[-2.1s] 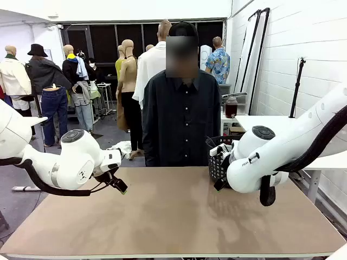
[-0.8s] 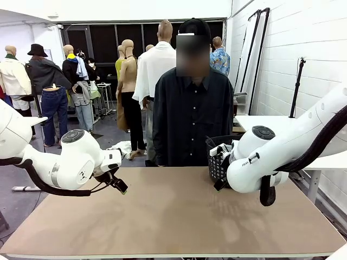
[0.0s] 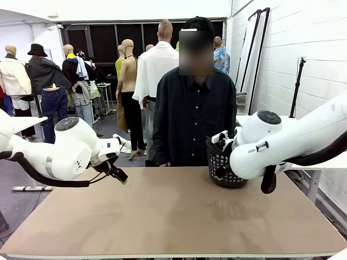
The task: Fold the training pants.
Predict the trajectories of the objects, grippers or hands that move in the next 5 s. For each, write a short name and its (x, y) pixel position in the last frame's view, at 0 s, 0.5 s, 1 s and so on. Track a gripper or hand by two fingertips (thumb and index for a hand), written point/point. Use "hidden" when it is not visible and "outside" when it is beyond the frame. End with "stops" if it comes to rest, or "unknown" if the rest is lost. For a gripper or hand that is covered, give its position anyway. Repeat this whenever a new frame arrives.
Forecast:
gray training pants: hidden hidden (231, 164) (231, 164) (231, 164) (231, 164) (231, 164) (231, 164) (231, 164) (233, 146) (221, 95)
hand on the left: (169, 165)/(166, 172) (170, 165)/(167, 172) (172, 165)/(168, 171) (173, 162)/(169, 167) (182, 141)/(179, 148) (202, 115)/(209, 122) (227, 149)/(233, 152) (228, 154)/(234, 156) (229, 158)/(235, 159) (233, 138)/(240, 139) (208, 67)/(209, 73)
robot's left gripper: (125, 182)/(110, 174) (119, 175)/(103, 166) (118, 166)/(102, 157) (120, 159)/(104, 149) stops
robot's right gripper: (233, 168)/(218, 177) (234, 156)/(219, 165) (236, 146)/(221, 155) (238, 141)/(222, 150) stops

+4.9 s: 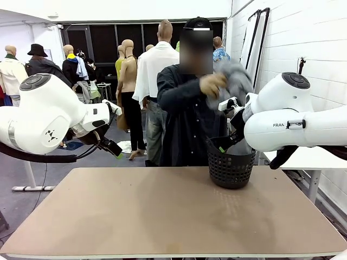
gray training pants: (233, 103) (170, 61) (158, 87) (159, 129) (160, 136) (164, 125) (165, 123) (163, 128) (162, 131) (164, 132) (169, 135)
hand on the left: (224, 77)/(226, 84) (144, 26)/(141, 25) (142, 45)/(140, 46) (161, 80)/(160, 88) (155, 81)/(159, 89) (146, 84)/(149, 89) (161, 83)/(160, 92) (158, 88)/(160, 95) (163, 90)/(164, 95) (167, 90)/(168, 95) (163, 97)/(167, 106)
hand on the right: outside outside outside (172, 108)/(173, 114) (168, 102)/(167, 109) (187, 89)/(183, 93) (177, 89)/(172, 92) (180, 85)/(176, 90) (179, 102)/(172, 114) (178, 109)/(165, 123) (183, 100)/(176, 109)

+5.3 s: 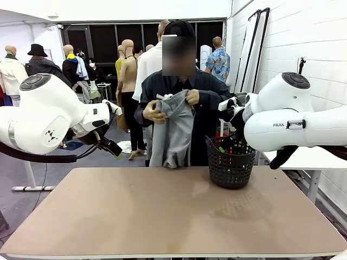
gray training pants: (171, 136) (179, 138) (183, 138) (179, 161) (173, 172) (165, 125) (163, 101) (163, 111) (165, 122) (170, 132) (173, 129)
hand on the left: (159, 102)/(165, 115) (165, 119)/(163, 133) (165, 130)/(169, 140) (159, 130)/(159, 137) (149, 130)/(148, 136) (133, 70)/(131, 80) (123, 28)/(119, 42) (117, 38)/(118, 45) (135, 45)/(138, 45) (156, 52)/(159, 55) (157, 59)/(161, 68)
hand on the right: (188, 92)/(186, 98) (184, 89)/(182, 94) (192, 88)/(190, 93) (198, 118)/(199, 124) (195, 132)/(198, 139) (193, 67)/(194, 75) (196, 31)/(196, 40) (192, 40)/(191, 47) (183, 46)/(181, 53) (177, 58)/(175, 64) (180, 52)/(178, 58)

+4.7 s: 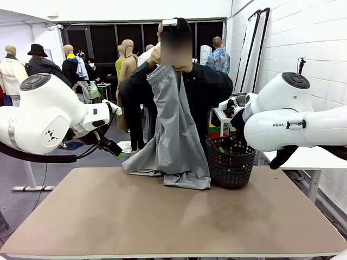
gray training pants: (172, 136) (175, 125) (170, 109) (166, 93) (163, 103) (162, 108) (165, 113) (172, 121) (173, 122) (172, 121) (162, 109)
hand on the left: (162, 57)/(164, 63) (155, 60)/(159, 71) (152, 35)/(154, 45) (149, 10)/(149, 20) (151, 30)/(151, 40) (150, 38)/(149, 47) (155, 40)/(153, 48) (155, 51)/(154, 57) (155, 52)/(155, 59) (166, 53)/(168, 61) (168, 35)/(170, 42)
hand on the right: (176, 64)/(174, 69) (183, 44)/(181, 50) (180, 29)/(178, 34) (177, 14)/(176, 19) (176, 41)/(174, 46) (177, 48)/(171, 52) (186, 50)/(181, 54) (187, 56)/(183, 61) (188, 54)/(185, 59) (173, 62)/(171, 70) (180, 110)/(172, 117)

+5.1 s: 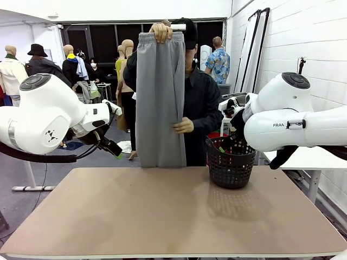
gray training pants: (160, 106) (159, 107) (165, 113) (166, 123) (170, 130) (167, 132) (163, 132) (162, 130) (164, 131) (167, 134) (169, 135)
hand on the left: (168, 31)/(170, 38) (163, 34)/(165, 40) (171, 42)/(173, 49) (167, 58)/(169, 67) (156, 72)/(156, 82) (157, 75)/(156, 85) (166, 74)/(168, 81) (166, 71)/(167, 80) (169, 72)/(169, 83) (174, 78)/(172, 89) (176, 80)/(175, 91)
hand on the right: (181, 119)/(172, 126) (185, 156)/(182, 165) (191, 99)/(189, 105) (181, 64)/(176, 69) (176, 70)/(172, 76) (177, 72)/(174, 78) (183, 72)/(181, 77) (202, 82)/(207, 86) outside outside outside

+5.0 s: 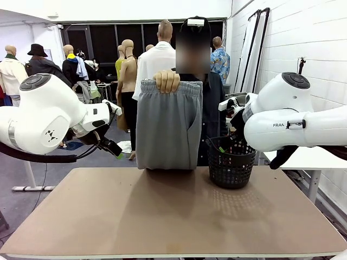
hand on the left: (176, 80)/(175, 91) (176, 81)/(174, 92) (176, 82)/(175, 93) (177, 83)/(175, 93) (177, 83)/(176, 94) (178, 83)/(176, 94) (178, 84)/(177, 95) (180, 85)/(178, 95) stops
robot's left gripper: (120, 156)/(103, 147) (118, 157)/(103, 147) (113, 157)/(105, 142) (112, 157)/(108, 141) (112, 156)/(108, 139) (118, 150)/(115, 133) (124, 145)/(124, 127) (124, 144)/(124, 127) (132, 146)/(131, 129) (134, 145)/(134, 129) (140, 143)/(139, 127)
robot's right gripper: (238, 140)/(222, 149) (237, 140)/(222, 150) (231, 136)/(223, 151) (228, 132)/(222, 148) (226, 132)/(221, 149) (216, 132)/(214, 148) (210, 129)/(208, 145) (210, 128)/(208, 145) (206, 130)/(204, 146) (202, 129)/(201, 144) (199, 129)/(198, 144)

